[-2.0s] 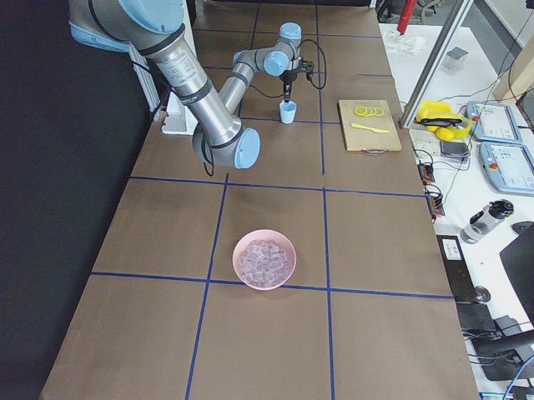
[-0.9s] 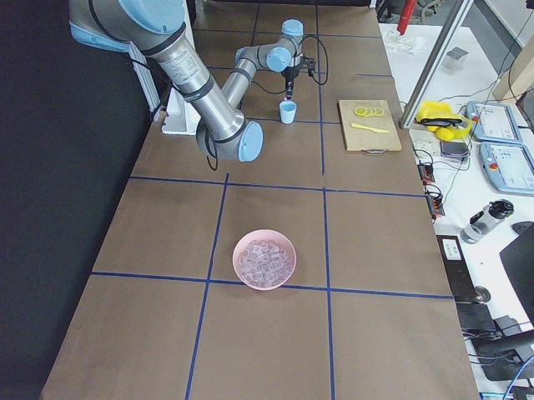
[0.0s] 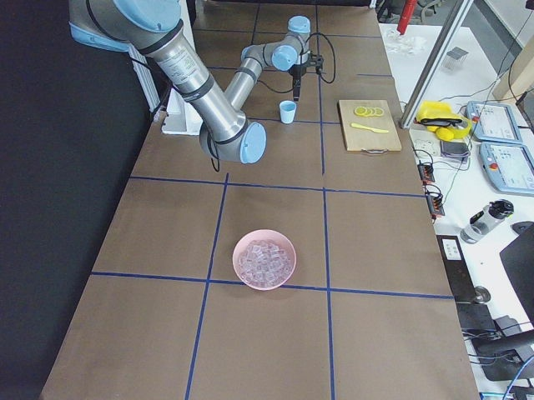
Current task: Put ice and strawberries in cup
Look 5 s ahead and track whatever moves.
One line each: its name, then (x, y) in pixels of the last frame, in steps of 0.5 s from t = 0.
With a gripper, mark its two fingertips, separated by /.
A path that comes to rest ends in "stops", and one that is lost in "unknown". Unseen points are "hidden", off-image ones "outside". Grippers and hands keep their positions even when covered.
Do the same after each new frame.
right gripper: (296, 101)/(296, 98) (306, 110)/(306, 108) (310, 126)/(310, 123) (313, 140)/(313, 137) (313, 141)/(313, 137) (313, 141)/(313, 138) (313, 142)/(313, 138) (313, 142)/(313, 138) (311, 144)/(311, 140) (310, 146)/(310, 142) (308, 152)/(308, 149)
left gripper: outside (306, 17)/(306, 14) (300, 30)/(300, 28) (294, 44)/(294, 42) (293, 50)/(293, 48) (293, 54)/(293, 51) (293, 55)/(293, 52) (293, 54)/(293, 52) (296, 51)/(296, 49) (299, 48)/(299, 45) (298, 62)/(298, 60)

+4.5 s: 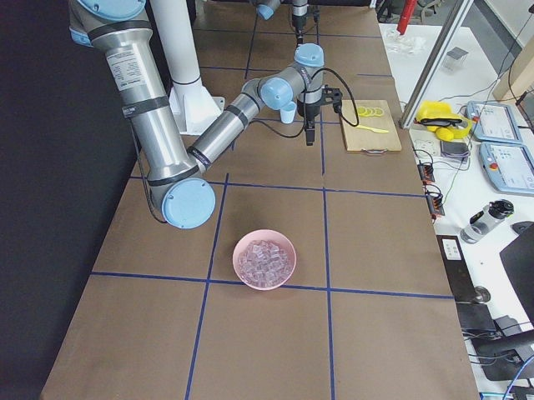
right gripper: (310, 146)/(310, 143) (307, 153)/(307, 150) (305, 160)/(305, 157) (306, 160)/(306, 157) (306, 161)/(306, 157) (307, 167)/(307, 163) (309, 200)/(309, 195) (311, 233)/(311, 228) (313, 257)/(313, 252) (312, 277)/(312, 272) (304, 284)/(304, 279)
left gripper: (300, 47)/(300, 45) (298, 64)/(298, 61) (297, 80)/(297, 78) (296, 84)/(296, 82) (296, 89)/(296, 86) (297, 89)/(297, 87) (303, 70)/(303, 68) (310, 51)/(310, 49) outside outside outside

